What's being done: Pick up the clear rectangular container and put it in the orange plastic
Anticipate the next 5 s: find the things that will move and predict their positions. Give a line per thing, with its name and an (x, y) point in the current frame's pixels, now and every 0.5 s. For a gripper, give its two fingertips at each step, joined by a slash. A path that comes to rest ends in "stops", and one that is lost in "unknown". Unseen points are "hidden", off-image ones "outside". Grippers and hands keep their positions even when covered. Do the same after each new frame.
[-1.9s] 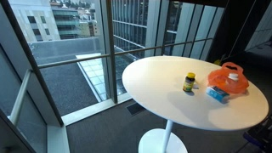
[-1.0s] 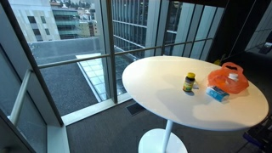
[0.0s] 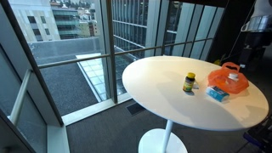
clear container with blue label: (218, 94) (218, 94) (218, 94) (218, 94) (218, 94) (218, 94) (218, 94) (217, 94) (219, 89) (220, 75) (224, 66)
gripper: (251, 71)/(242, 73) (244, 77)/(235, 79) (243, 78)/(234, 80) (238, 84)/(228, 87) (233, 90)/(224, 93) (229, 92)/(219, 96) (226, 94)/(220, 97) (225, 94)/(219, 98) (228, 91)/(222, 94) (229, 77)/(222, 79) (232, 69)/(226, 70)

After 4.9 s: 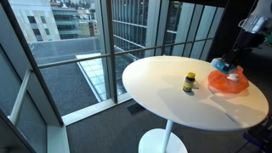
clear container with blue label: (224, 66) (228, 63) (231, 65) (228, 68) (226, 72) (223, 75) (223, 77) (222, 79) (220, 81) (218, 84) (218, 84)
gripper: (232, 69)/(225, 71) (237, 66)/(229, 67) (239, 68)/(231, 68) (239, 71)/(231, 71) (235, 74)/(227, 74) (232, 76)/(224, 77) (232, 79)/(224, 80) (232, 80)/(224, 81) (233, 80)/(223, 81) (234, 78)/(223, 80) (231, 77)/(219, 78)

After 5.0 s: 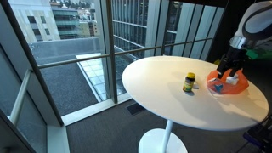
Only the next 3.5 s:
gripper: (231, 77)/(219, 78) (227, 78)/(216, 80) (223, 84)/(214, 86) (220, 83)/(217, 84) (223, 76)/(223, 76) (224, 72)/(224, 72) (227, 69)/(221, 70) (238, 64)/(227, 65)

